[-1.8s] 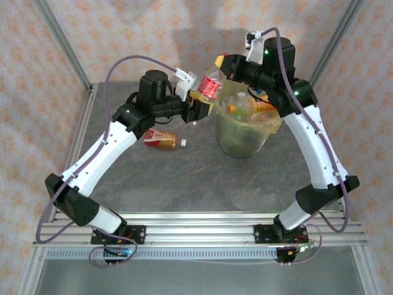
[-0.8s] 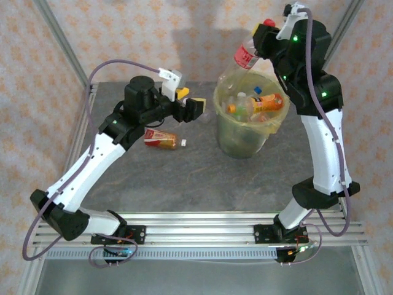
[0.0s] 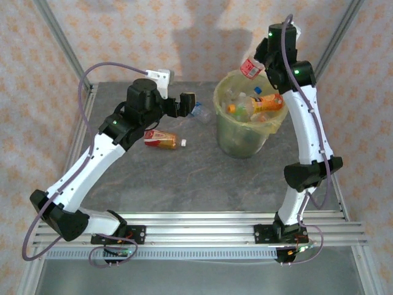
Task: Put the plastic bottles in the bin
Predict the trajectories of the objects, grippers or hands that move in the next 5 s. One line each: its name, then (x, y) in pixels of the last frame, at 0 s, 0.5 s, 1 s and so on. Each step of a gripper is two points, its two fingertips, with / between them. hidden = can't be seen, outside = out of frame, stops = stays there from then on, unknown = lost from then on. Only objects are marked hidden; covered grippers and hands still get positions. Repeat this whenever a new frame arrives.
clear cola bottle with red label and red cap: (247, 72) (245, 83) (246, 87) stops
robot's left gripper: (167, 90)/(192, 95) (170, 93)/(194, 96) (172, 93)/(196, 96) (172, 93)/(196, 96) (172, 93)/(196, 96) (172, 93)/(196, 96) (170, 94)/(194, 97) (144, 119)/(166, 110) (144, 141)/(160, 126) (150, 146)/(164, 130) (151, 147)/(164, 132)
robot's right gripper: (264, 47)/(269, 49) (262, 61)/(266, 65) (263, 65)/(268, 70) (266, 67)/(284, 79) (262, 62)/(278, 70) (261, 70)/(275, 75) (259, 71)/(274, 76) (254, 67)/(278, 75) (249, 69)/(276, 75) stops

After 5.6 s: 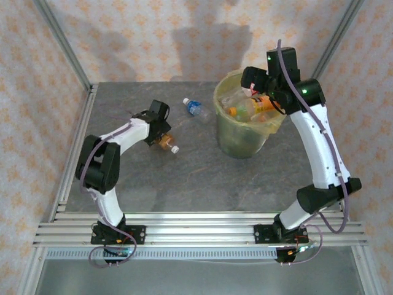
tea bottle with red and gold label: (160, 137) (171, 112) (186, 98) (195, 92) (201, 90) (235, 90) (264, 92) (267, 96) (269, 101) (269, 100) (268, 92)
robot's left gripper: (152, 138)/(163, 129) (162, 108)/(175, 101) (185, 95)/(194, 88) (197, 88)/(204, 81) (198, 88)/(207, 76) (185, 79)/(199, 68) (179, 86)/(196, 78) (178, 89)/(195, 82) stops
robot's right gripper: (249, 77)/(275, 83) (234, 91)/(256, 96) (205, 103)/(222, 105) (188, 105)/(204, 105) (192, 102)/(202, 102) (225, 100)/(238, 103) (255, 99)/(267, 107) (256, 100)/(267, 112) (249, 98)/(257, 112) (253, 97)/(259, 112) (256, 82)/(260, 97)

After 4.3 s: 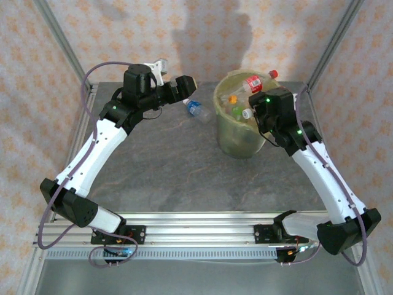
tea bottle with red and gold label: (270, 103) (268, 95) (266, 87) (267, 92) (268, 97) (267, 101) (261, 104) (258, 103) (257, 105) (256, 108) (255, 110)
robot's right gripper: (254, 99)/(260, 113) (255, 83)/(260, 98) (248, 79)/(253, 94) (249, 82)/(252, 99) (254, 87)/(256, 104) (251, 99)/(252, 117) (243, 84)/(245, 109) (240, 87)/(242, 111) (236, 89)/(239, 114) (242, 88)/(243, 114) (251, 94)/(256, 112)

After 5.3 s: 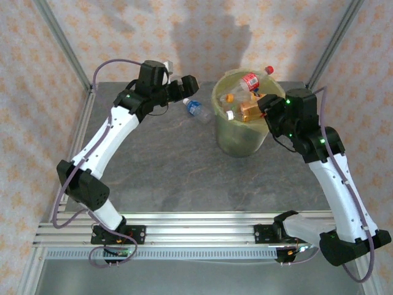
clear water bottle with blue label: (198, 110) (198, 110) (198, 110) (197, 110) (196, 112) (194, 112) (194, 58) (222, 53) (236, 67) (240, 74) (241, 79)
robot's left gripper: (176, 94)/(195, 85) (174, 99)/(194, 90) (177, 107)/(196, 99) (182, 108)/(199, 98) (185, 117)/(201, 107) (189, 114)/(197, 110) (184, 67)/(195, 67) (214, 54)/(224, 58) (232, 66)/(241, 73) (231, 69)/(243, 82) (234, 74)/(243, 86)
robot's right gripper: (262, 102)/(267, 114) (259, 106)/(264, 114) (260, 104)/(267, 115) (263, 91)/(274, 107) (265, 88)/(280, 108) (267, 88)/(283, 107) (269, 87)/(286, 106) stops

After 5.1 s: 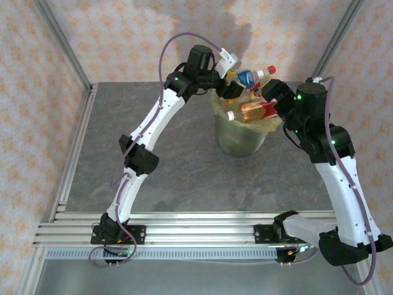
robot's left gripper: (235, 74)/(244, 87) (233, 71)/(245, 88) (231, 67)/(245, 82) (226, 58)/(243, 70) (188, 42)/(213, 48) (115, 96)/(143, 92) (87, 142)/(112, 128) (89, 152)/(111, 138) (94, 151)/(116, 140) (104, 146)/(126, 139) (114, 141)/(136, 137)
robot's right gripper: (270, 86)/(287, 104) (269, 88)/(286, 106) (268, 89)/(286, 106) (268, 88)/(286, 107) (280, 103)/(299, 121) (294, 142)/(314, 161) (299, 150)/(318, 169) (297, 148)/(316, 166) (279, 146)/(300, 156) (267, 144)/(290, 149) (271, 141)/(293, 147)

